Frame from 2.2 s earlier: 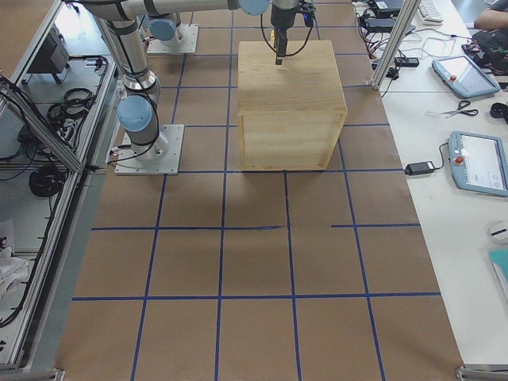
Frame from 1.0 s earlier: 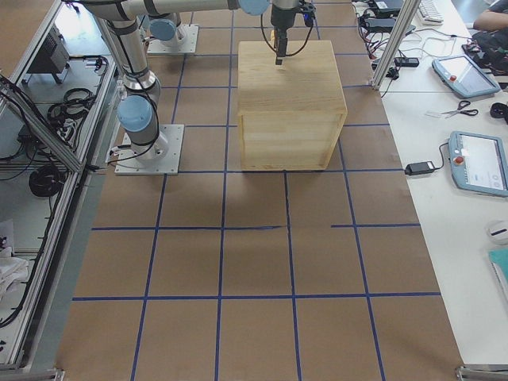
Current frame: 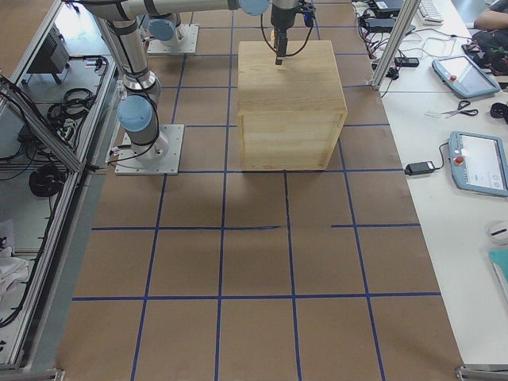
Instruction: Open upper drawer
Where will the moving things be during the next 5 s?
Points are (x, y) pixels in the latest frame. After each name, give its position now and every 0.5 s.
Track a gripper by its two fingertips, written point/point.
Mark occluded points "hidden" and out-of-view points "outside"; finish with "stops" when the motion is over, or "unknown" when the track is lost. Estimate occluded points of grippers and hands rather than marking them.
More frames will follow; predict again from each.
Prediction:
robot's left gripper: outside (285, 6)/(289, 14) (286, 31)/(289, 37) (284, 44)/(287, 49) (283, 49)/(285, 53) (281, 52)/(283, 57) (283, 49)/(283, 54) (283, 49)/(284, 55) (286, 46)/(286, 51) (289, 40)/(289, 45) (287, 38)/(288, 43)

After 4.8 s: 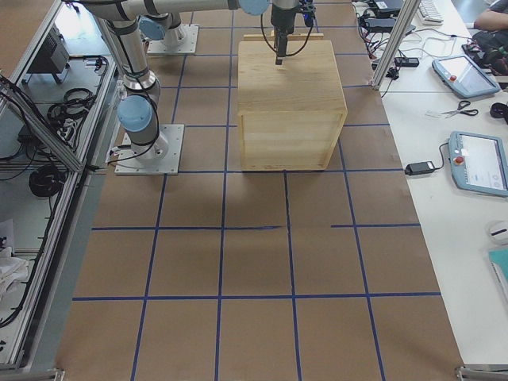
wooden upper drawer: (285, 61) (285, 59) (284, 56) (284, 53) (284, 50) (284, 47) (284, 44) stops
robot's left gripper: (288, 38)/(289, 43) (287, 38)/(288, 43) (287, 33)/(288, 38) (287, 32)/(288, 37) (287, 30)/(289, 36) (288, 29)/(289, 35) (288, 25)/(290, 31) (286, 22)/(289, 28) (285, 18)/(288, 24) outside outside

